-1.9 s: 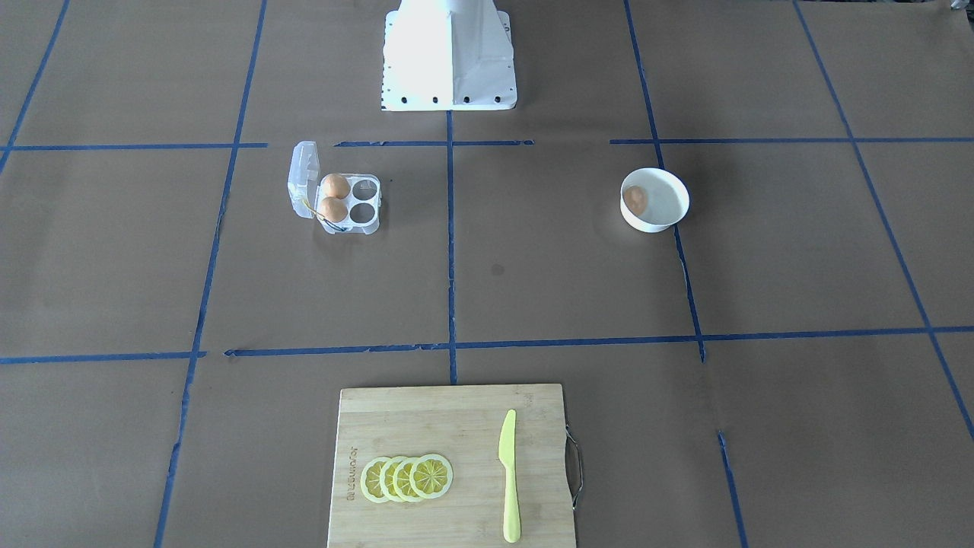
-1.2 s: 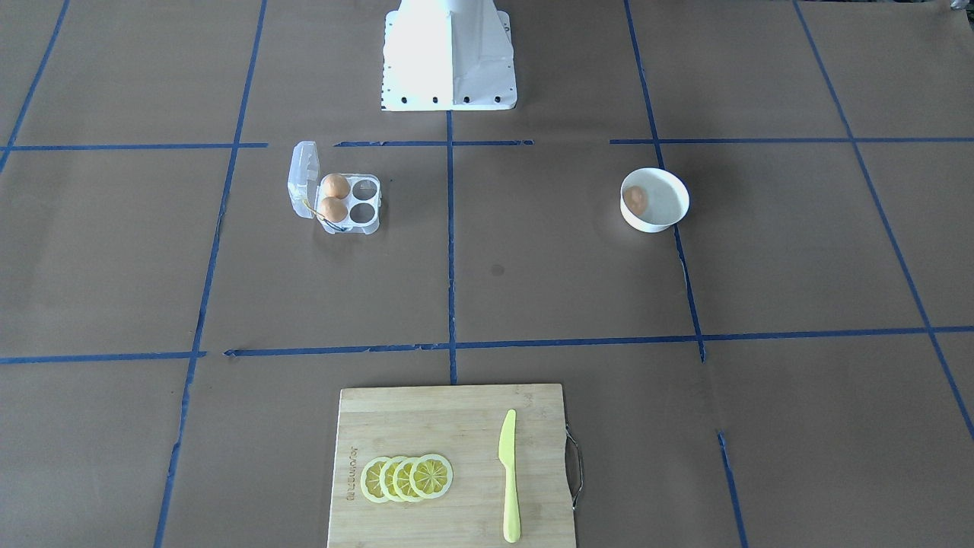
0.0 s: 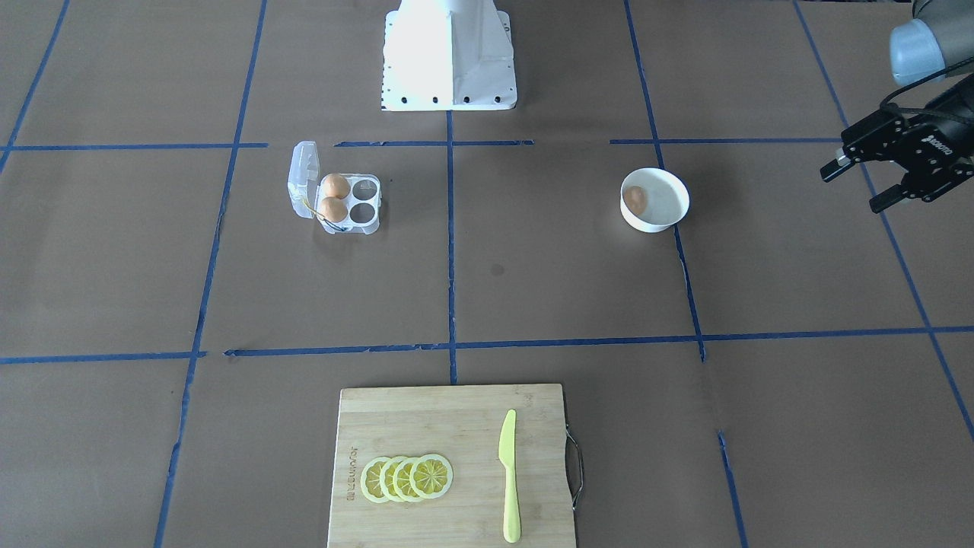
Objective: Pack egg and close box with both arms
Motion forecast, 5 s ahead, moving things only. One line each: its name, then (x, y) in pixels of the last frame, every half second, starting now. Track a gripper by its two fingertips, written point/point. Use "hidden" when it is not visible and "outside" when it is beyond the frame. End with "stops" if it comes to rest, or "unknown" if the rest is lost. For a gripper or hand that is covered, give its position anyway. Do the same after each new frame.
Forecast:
robot's left gripper: (871, 207)/(825, 178) (754, 193)/(708, 178) (700, 183)/(662, 177) (676, 182)/(639, 182) (675, 192)/(637, 195) (669, 195)/(632, 198) stops

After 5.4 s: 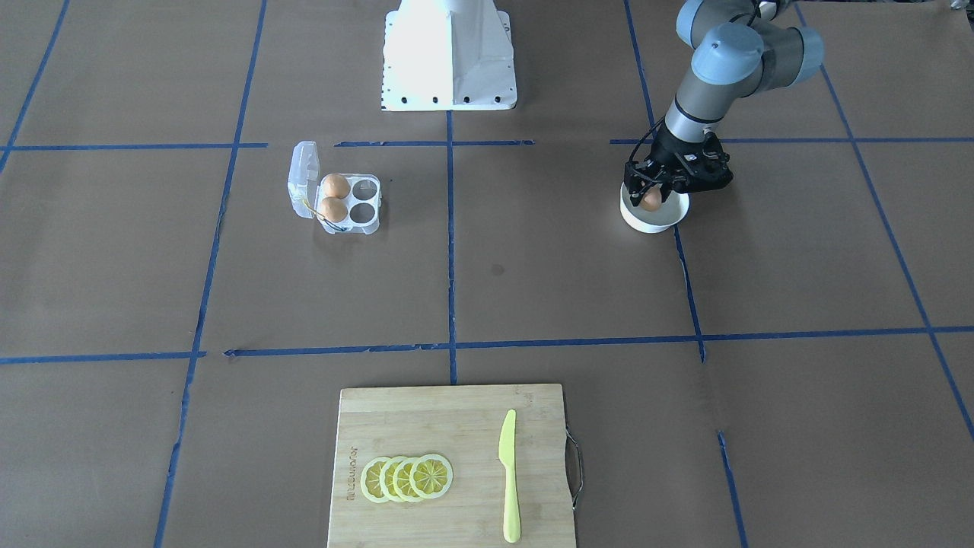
brown egg: (651, 199) (643, 188) (636, 176) (590, 169) (466, 174) (410, 183) (378, 188) (364, 190) (354, 197) (356, 204) (358, 207)
robot's left gripper: (660, 200)/(634, 204) (657, 199)/(635, 201) (668, 180)/(646, 182) (604, 175)/(580, 173) (463, 182)/(439, 174) (412, 196)/(389, 183) (377, 203)/(353, 189) (369, 204)/(347, 189) (362, 201)/(337, 183) (378, 203)/(332, 171) (420, 213)/(369, 185)

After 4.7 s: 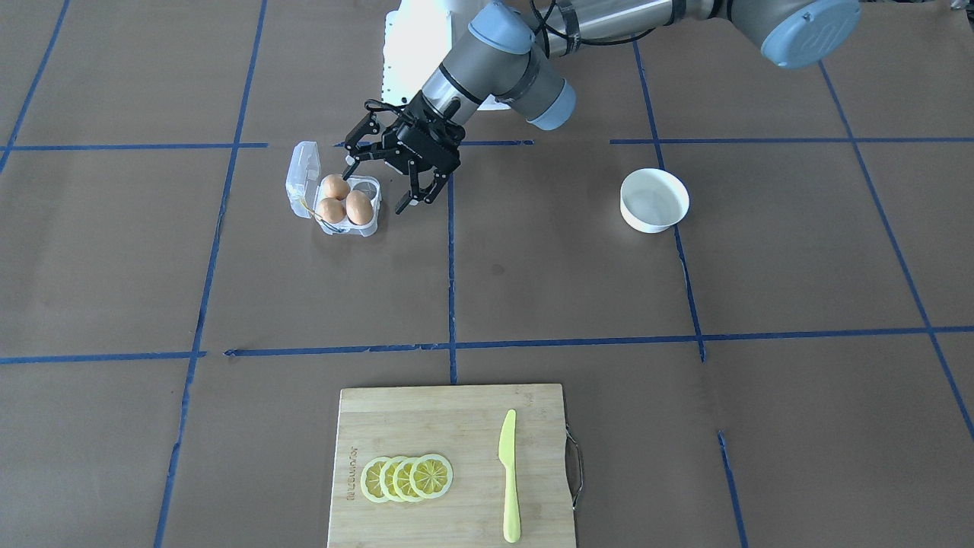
robot's left gripper: (394, 210)/(347, 179) (459, 212)/(406, 185) (565, 211)/(505, 187) (635, 210)/(570, 195) (684, 213)/(614, 199) (695, 215)/(625, 201) (704, 219)/(634, 206) (776, 229)/(708, 214) outside/(901, 239) outside outside
robot's right gripper: outside outside (65, 211)/(9, 222) (166, 194)/(146, 199) (207, 173)/(207, 173) (307, 173)/(307, 173) (398, 156)/(398, 156) (457, 133)/(426, 146) (416, 169)/(359, 182) (254, 217)/(185, 229) (7, 227)/outside

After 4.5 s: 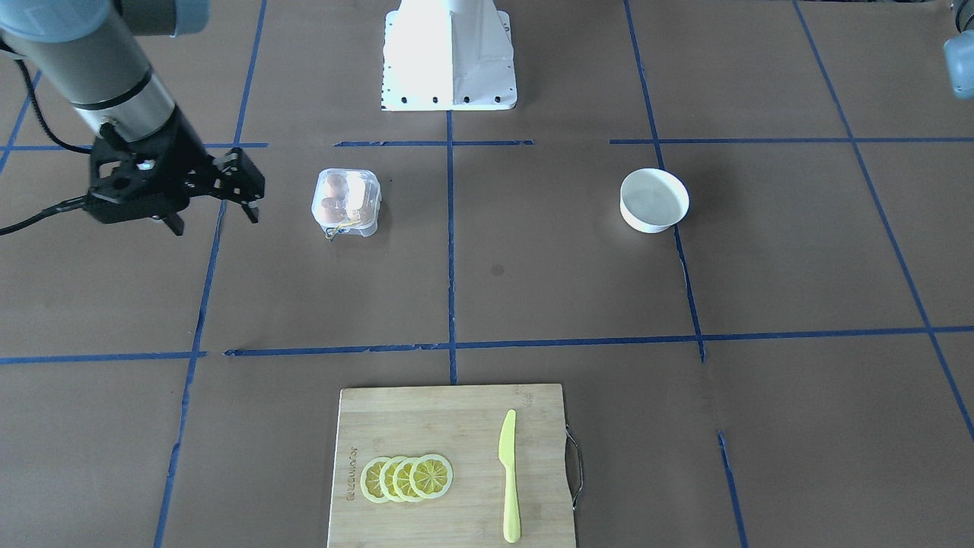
robot's right gripper: (263, 216)/(195, 227) (19, 227)/outside outside outside outside outside outside outside outside outside outside

